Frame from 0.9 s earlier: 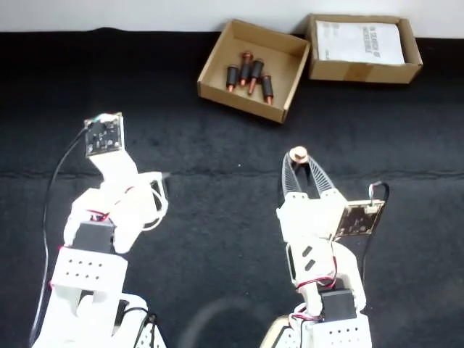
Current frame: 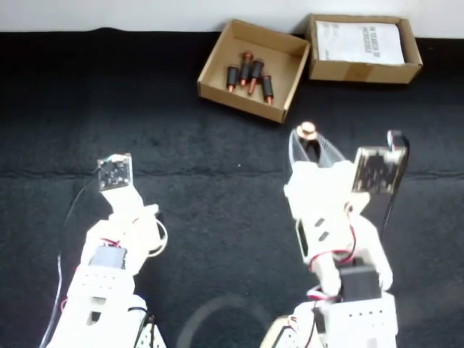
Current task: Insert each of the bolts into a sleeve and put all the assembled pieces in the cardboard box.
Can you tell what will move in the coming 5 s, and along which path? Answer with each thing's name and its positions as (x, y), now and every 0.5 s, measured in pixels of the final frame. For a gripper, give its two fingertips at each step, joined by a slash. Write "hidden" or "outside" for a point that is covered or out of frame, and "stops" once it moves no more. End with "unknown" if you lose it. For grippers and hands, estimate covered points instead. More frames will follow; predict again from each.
copper bolt with black sleeve: (310, 144) (302, 107) (293, 70) hidden hidden hidden hidden (281, 92) stops
left gripper: (147, 226)/(151, 225) (144, 225)/(148, 224) (141, 224)/(145, 223) (140, 224)/(144, 223) (140, 224)/(144, 223) (139, 223)/(143, 221) (135, 218)/(138, 217) (135, 219)/(139, 217) (136, 223)/(140, 221) (137, 226)/(141, 225) (126, 215)/(130, 215)
right gripper: (294, 130)/(317, 133) (287, 96)/(309, 98) (280, 61)/(301, 62) (275, 62)/(294, 63) (272, 82)/(289, 84) (268, 85)/(288, 85) (262, 80)/(292, 79) (276, 63)/(317, 64) (289, 69)/(352, 68) (297, 125)/(376, 121) (296, 203)/(363, 196)

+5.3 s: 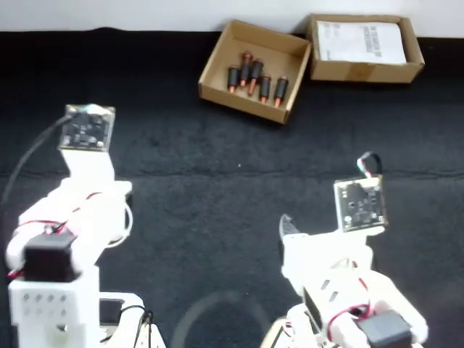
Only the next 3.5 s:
left gripper: (110, 196)/(115, 196) (76, 215)/(81, 215) (96, 197)/(101, 197) (115, 178)/(120, 178) (128, 191)/(133, 191) (133, 247)/(137, 248) (131, 257)/(136, 257) (131, 257)/(136, 257)
right gripper: (284, 215)/(345, 207) (270, 191)/(325, 184) (265, 181)/(318, 175) (260, 171)/(311, 165) (260, 196)/(307, 191) (266, 238)/(308, 232) stops

